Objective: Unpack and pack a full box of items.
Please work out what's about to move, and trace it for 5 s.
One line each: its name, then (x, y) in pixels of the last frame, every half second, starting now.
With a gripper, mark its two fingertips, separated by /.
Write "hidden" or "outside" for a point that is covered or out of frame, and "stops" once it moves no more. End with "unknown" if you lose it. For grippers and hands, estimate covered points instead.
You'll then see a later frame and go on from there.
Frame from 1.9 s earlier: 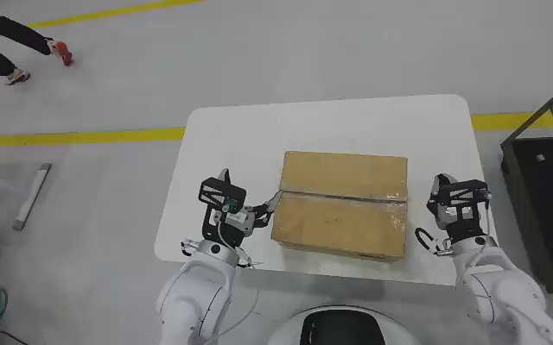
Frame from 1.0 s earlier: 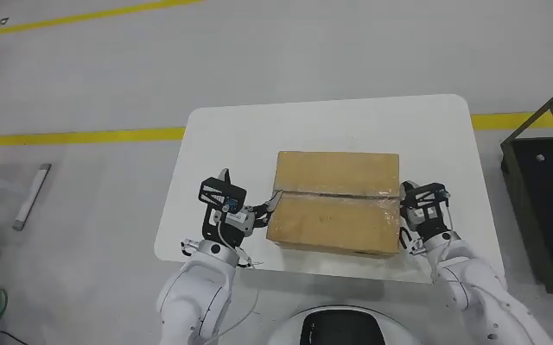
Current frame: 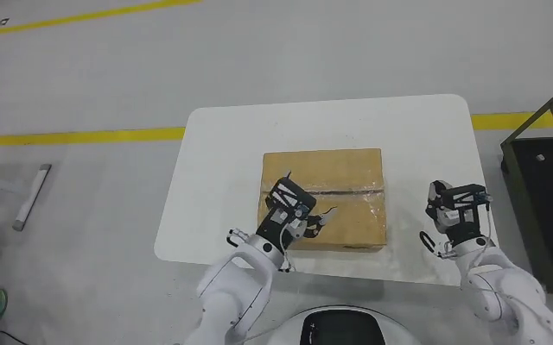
clear packing tape strip: (321, 191) (321, 191) (321, 191) (321, 191) (321, 191) (321, 191) (321, 191) (320, 191) (276, 180) (238, 176) (238, 184)
robot's left gripper: (282, 171)/(337, 212) (292, 166)/(343, 208) (318, 161)/(364, 206) (339, 168)/(370, 211) (344, 175)/(361, 200) (342, 173)/(360, 201) (343, 175)/(355, 196) (345, 181)/(346, 182) (277, 151)/(277, 151) (205, 152)/(205, 152) (167, 162)/(179, 164)
robot's right gripper: (429, 183)/(430, 183) (439, 187)/(440, 187) (438, 192)/(439, 192) (442, 194)/(443, 194) (439, 192)/(440, 192) (438, 192)/(438, 192) (437, 192)/(438, 192) (437, 190)/(437, 190) (440, 177)/(440, 177) (421, 172)/(421, 172) (383, 185)/(384, 185)

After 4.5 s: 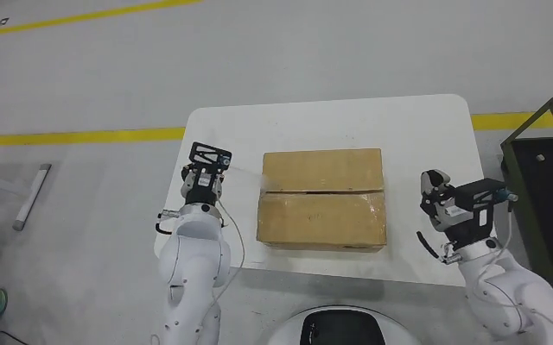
brown cardboard box: (321, 200) (321, 200) (321, 200) (321, 200) (321, 200) (321, 200) (321, 200) (321, 201) (321, 202) (321, 196) (320, 186)
clear packing tape strip: (238, 176) (238, 184) (239, 191) (240, 199) stops
robot's left gripper: (205, 152)/(205, 152) (167, 162)/(179, 164) (111, 170)/(177, 175) (89, 170)/(161, 170) (117, 159)/(188, 167) (282, 161)/(328, 199) (303, 156)/(335, 199) (296, 147)/(322, 189) (324, 168)/(327, 173) (316, 126)/(331, 152) (309, 83)/(332, 130)
robot's right gripper: (421, 172)/(421, 172) (383, 185)/(384, 185) (371, 193)/(371, 193) (371, 192)/(371, 192) (380, 186)/(381, 186) (420, 182)/(420, 182) (429, 187)/(430, 187) (429, 188)/(429, 188) (427, 189)/(428, 189) (427, 189)/(428, 189) (434, 192)/(434, 192)

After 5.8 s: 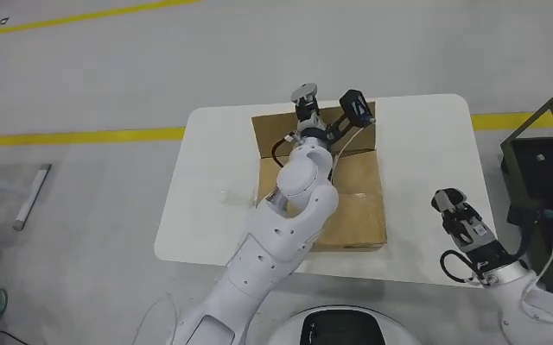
robot's left gripper: (302, 83)/(328, 127) (238, 123)/(291, 155) (218, 157)/(277, 180) (218, 157)/(277, 180) (218, 157)/(277, 180) (218, 157)/(277, 180) (218, 157)/(277, 180) (218, 157)/(277, 180) (226, 154)/(286, 180) (251, 154)/(299, 191) (260, 161)/(303, 202)
robot's right gripper: (435, 191)/(435, 191) (398, 207)/(398, 207) (402, 192)/(403, 192) (369, 202)/(378, 192) (376, 205)/(386, 193) (371, 222)/(379, 208) (366, 243)/(370, 231) (362, 225)/(363, 225) (371, 209)/(372, 209) (374, 212)/(374, 212) (395, 204)/(415, 174)

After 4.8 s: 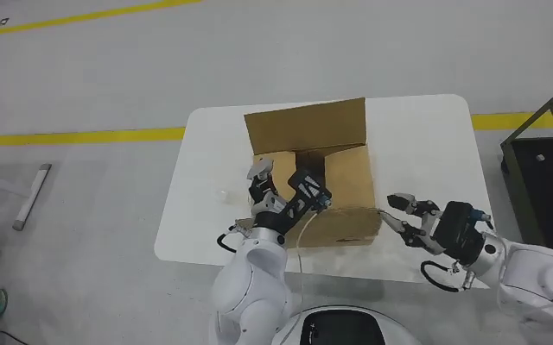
brown cardboard box: (311, 180) (311, 181) (311, 191) (311, 193) (312, 195) (316, 196) (325, 198) stops
clear plastic bottle: (308, 206) (308, 206) (308, 206) (308, 206) (308, 206) (309, 207) (316, 209) (327, 211) stops
robot's left gripper: (257, 158)/(301, 197) (263, 166)/(306, 210) (253, 166)/(299, 210) (271, 168)/(310, 207) (272, 176)/(300, 213) (275, 188)/(285, 200) (288, 195)/(288, 195) (240, 160)/(279, 190) (185, 155)/(227, 187) (178, 155)/(228, 182) (243, 144)/(304, 181)
robot's right gripper: (377, 214)/(386, 197) (384, 192)/(387, 187) (350, 247)/(350, 247) (367, 222)/(367, 222) (388, 205)/(388, 204) (384, 202)/(384, 202) (381, 199)/(381, 199) (373, 198)/(373, 197) (376, 197)/(376, 197) (396, 186)/(396, 186) (422, 191)/(423, 191)

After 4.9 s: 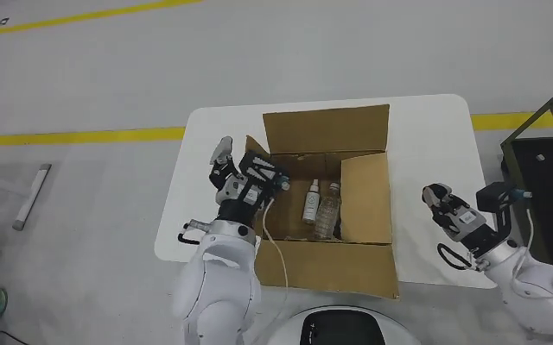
robot's left gripper: (217, 139)/(279, 173) (317, 193)/(375, 227) (313, 199)/(369, 226) (325, 205)/(370, 200) (342, 214)/(381, 205) (363, 194)/(410, 196) (411, 210)/(475, 237) (408, 212)/(471, 237) (319, 176)/(373, 199) (313, 186)/(360, 215) (310, 198)/(359, 220)
robot's right gripper: (422, 188)/(422, 188) (424, 195)/(424, 195) (411, 205)/(411, 205) (398, 210)/(398, 210) (389, 212)/(389, 211) (403, 204)/(426, 196) (465, 186)/(465, 193) (438, 193)/(439, 194) (432, 195)/(432, 195) stops

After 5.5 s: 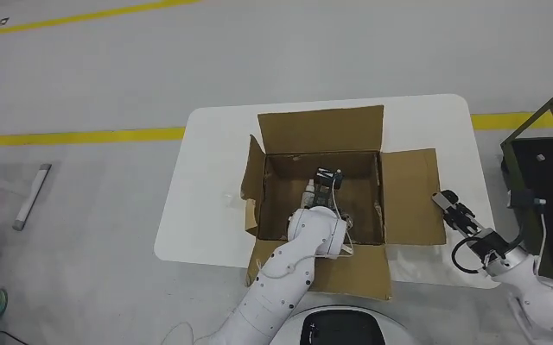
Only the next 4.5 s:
brown cardboard box: (327, 199) (326, 200) (326, 200) (334, 198) (347, 196) (359, 193) (366, 192) stops
clear packing tape strip: (239, 201) (239, 201) (239, 201) (241, 202) (244, 203) (249, 204) (261, 205) (268, 205) stops
clear plastic bottle: (323, 210) (323, 210) (322, 210) (324, 199) (326, 181) (315, 161) (250, 137) (212, 135) (215, 138) (225, 191)
small white spray bottle: (308, 203) (303, 202) (298, 201) hidden hidden hidden (330, 198) stops
round metal flange: (343, 223) (345, 224) (347, 226) (354, 226) (365, 223) (375, 222) (381, 222) stops
robot's left gripper: (306, 204)/(345, 216) (306, 205)/(341, 217) (304, 207)/(340, 218) (311, 208)/(332, 214) (316, 189)/(341, 195) (306, 162)/(335, 166) (241, 140)/(271, 138) (196, 143)/(227, 139) (200, 146)/(230, 142) (208, 186)/(233, 189)
robot's right gripper: (432, 194)/(432, 194) (432, 194)/(432, 195) (430, 194)/(430, 194) (430, 194)/(430, 194) (435, 188)/(435, 188) (474, 176)/(474, 176) (479, 181)/(479, 181) (474, 181)/(477, 185) (498, 170)/(521, 159) (436, 174)/(454, 161)

